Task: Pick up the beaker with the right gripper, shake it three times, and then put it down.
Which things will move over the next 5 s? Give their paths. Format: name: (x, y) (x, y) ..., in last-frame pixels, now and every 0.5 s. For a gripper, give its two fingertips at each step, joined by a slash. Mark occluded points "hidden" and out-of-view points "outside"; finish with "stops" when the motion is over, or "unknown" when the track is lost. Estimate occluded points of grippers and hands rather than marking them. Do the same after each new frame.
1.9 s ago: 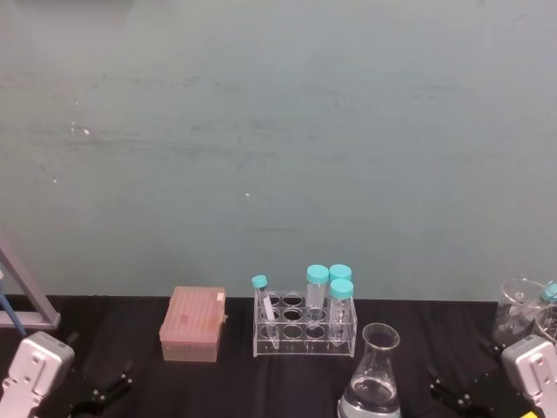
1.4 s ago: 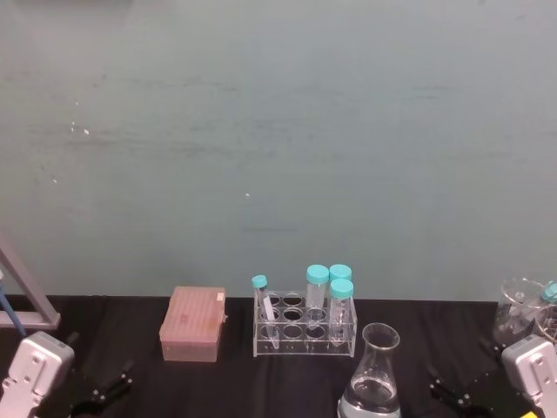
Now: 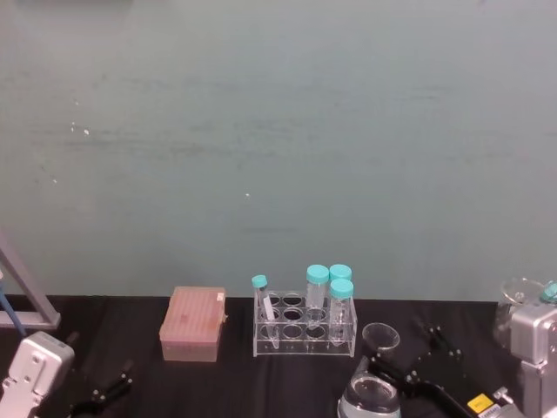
robot's right gripper: (366, 347)/(411, 325) (356, 363)/(400, 340) (350, 363)/(394, 343) (349, 361)/(394, 343) (349, 361)/(394, 343) (344, 360)/(389, 341) (345, 360)/(390, 340) (347, 361)/(392, 342) (346, 358)/(391, 339) (350, 353)/(395, 335) (350, 352)/(395, 334)

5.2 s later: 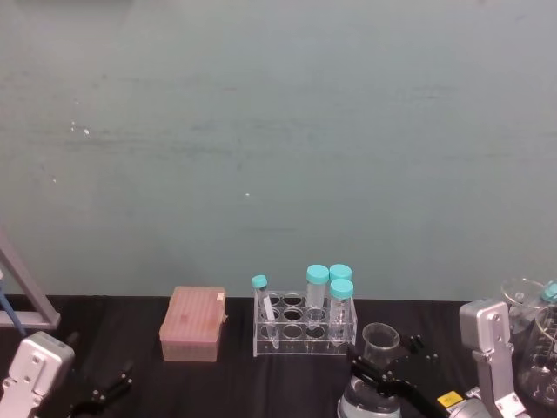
glass conical flask with liquid: (372, 381) (374, 378) (377, 375) (377, 370) (366, 357) (364, 346) (362, 358) (435, 342) (475, 323) (458, 328) (428, 344)
robot's right gripper: (351, 352)/(394, 334) (360, 348)/(384, 338) (362, 347)/(383, 339) (368, 332)/(389, 323) (368, 312)/(387, 309) (386, 296)/(394, 307) (381, 308)/(390, 319) (415, 315)/(436, 303) (434, 311)/(447, 289) (416, 304)/(436, 286) (388, 315)/(409, 307)

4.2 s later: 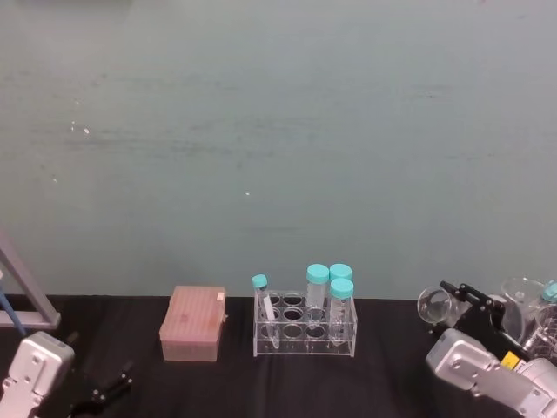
glass conical flask with liquid: (476, 319) (446, 335) (416, 350) (393, 363) (393, 362) (377, 349) (366, 344) (373, 353) (404, 352) (457, 333) (473, 329)
robot's right gripper: (431, 309)/(445, 288) (407, 301)/(428, 289) (381, 321)/(402, 313) (379, 324)/(400, 315) (379, 323)/(400, 314) (377, 313)/(396, 308) (384, 294)/(393, 304) (387, 301)/(394, 314) (403, 318)/(423, 312) (430, 317)/(446, 296) (433, 315)/(449, 293)

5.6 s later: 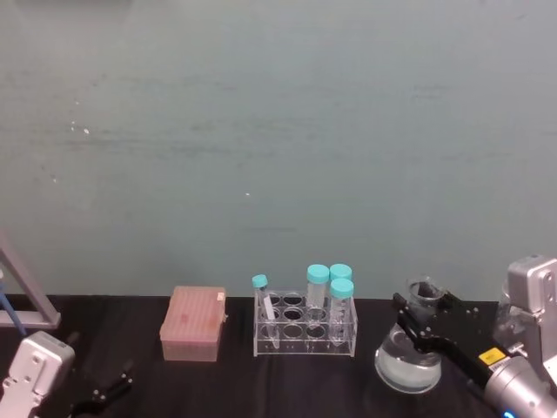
glass conical flask with liquid: (411, 339) (404, 349) (398, 359) (382, 348) (367, 340) (371, 346) (423, 356) (445, 331) (440, 334) (394, 341) (393, 346)
robot's right gripper: (397, 301)/(419, 292) (387, 315)/(408, 308) (386, 318)/(407, 311) (386, 314)/(407, 308) (388, 288)/(396, 300) (384, 297)/(394, 310) (395, 322)/(417, 308) (402, 317)/(419, 295) (401, 313)/(419, 293) (380, 303)/(402, 295) (379, 308)/(401, 300)

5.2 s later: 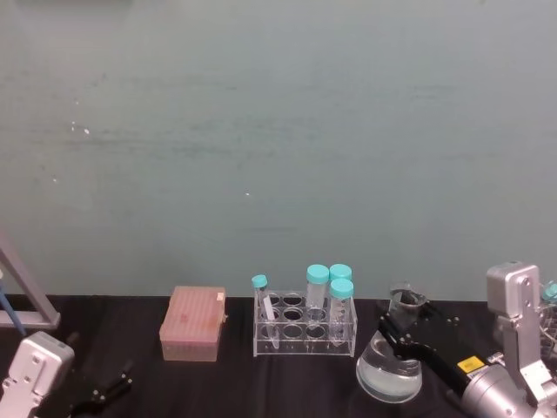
glass conical flask with liquid: (393, 347) (393, 347) (413, 348) (403, 362) (397, 366) (399, 367) (418, 363) (420, 363) (410, 367) (395, 373) (387, 377)
robot's right gripper: (380, 308)/(401, 299) (380, 307)/(401, 299) (399, 309)/(421, 302) (394, 322)/(415, 315) (387, 328)/(408, 320) (390, 328)/(410, 321) (411, 322)/(432, 316) (414, 322)/(435, 316) (400, 330)/(421, 323) (384, 337)/(405, 329) (378, 341)/(398, 333)

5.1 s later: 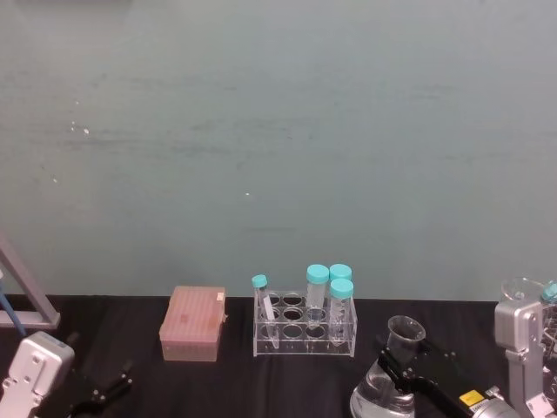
glass conical flask with liquid: (386, 378) (385, 379) (384, 379) (382, 379) (380, 379) (377, 380) (376, 380) stops
robot's right gripper: (377, 342)/(398, 334) (376, 343)/(396, 335) (375, 343)/(395, 335) (373, 343)/(393, 335) (371, 342)/(391, 335) (368, 342)/(388, 334) (366, 344)/(386, 336) (366, 345)/(386, 337) stops

